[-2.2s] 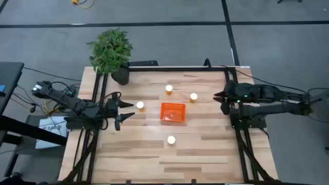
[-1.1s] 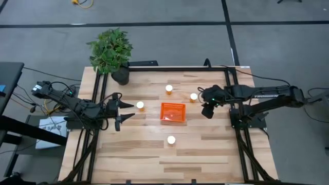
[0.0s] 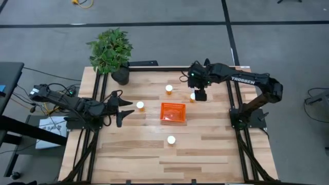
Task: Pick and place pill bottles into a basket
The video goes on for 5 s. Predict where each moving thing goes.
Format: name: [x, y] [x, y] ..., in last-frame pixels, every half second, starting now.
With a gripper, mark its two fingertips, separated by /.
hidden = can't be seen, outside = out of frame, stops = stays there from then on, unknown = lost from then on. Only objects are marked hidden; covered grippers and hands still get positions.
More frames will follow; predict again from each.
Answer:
robot's right gripper: [195, 92]/[195, 84] [196, 93]/[197, 85] [195, 96]/[195, 88] [193, 96]/[194, 89] [195, 100]/[197, 93] stops

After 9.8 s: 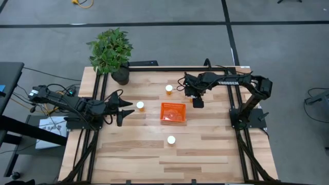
orange pill bottle with white cap: [193, 98] [193, 97] [192, 97] [189, 96] [186, 95] [184, 98] [182, 104] [180, 109] [179, 109] [180, 110] [180, 112]
robot's right gripper: [194, 100]/[194, 94] [194, 100]/[194, 94] [194, 100]/[194, 93] [192, 98]/[192, 91] [189, 96]/[188, 89] [185, 102]/[184, 95] [183, 109]/[182, 102] [180, 112]/[180, 104] [181, 112]/[180, 104] [182, 114]/[181, 106] [181, 115]/[181, 108]

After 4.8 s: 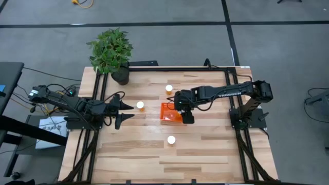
robot's left gripper: [134, 109]/[135, 115] [134, 109]/[135, 115] [134, 110]/[135, 116] [134, 110]/[135, 117] [134, 110]/[135, 117] [134, 110]/[135, 117] [134, 110]/[134, 117] [138, 106]/[139, 113] [142, 104]/[143, 110] [143, 100]/[145, 106] [141, 100]/[144, 107]
robot's right gripper: [181, 114]/[180, 107] [181, 115]/[181, 108] [180, 120]/[179, 113] [181, 120]/[179, 113] [181, 120]/[179, 112] [180, 117]/[178, 109] [187, 108]/[186, 100] [195, 93]/[195, 85] [201, 76]/[203, 69] [203, 71]/[206, 63] [203, 71]/[206, 63]

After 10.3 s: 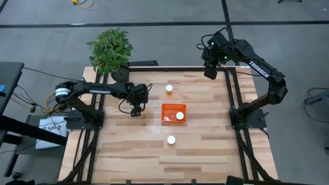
orange pill bottle with white cap: [140, 106] [141, 106] [142, 106] [145, 104] [151, 105] [157, 106] [163, 107] [166, 111] [168, 115] stops
robot's left gripper: [141, 102]/[141, 110] [141, 103]/[141, 109] [141, 101]/[141, 108] [144, 96]/[145, 103] [150, 92]/[150, 99] [157, 98]/[156, 106] [167, 102]/[165, 109] [168, 107]/[166, 114] [169, 110]/[167, 116] stops

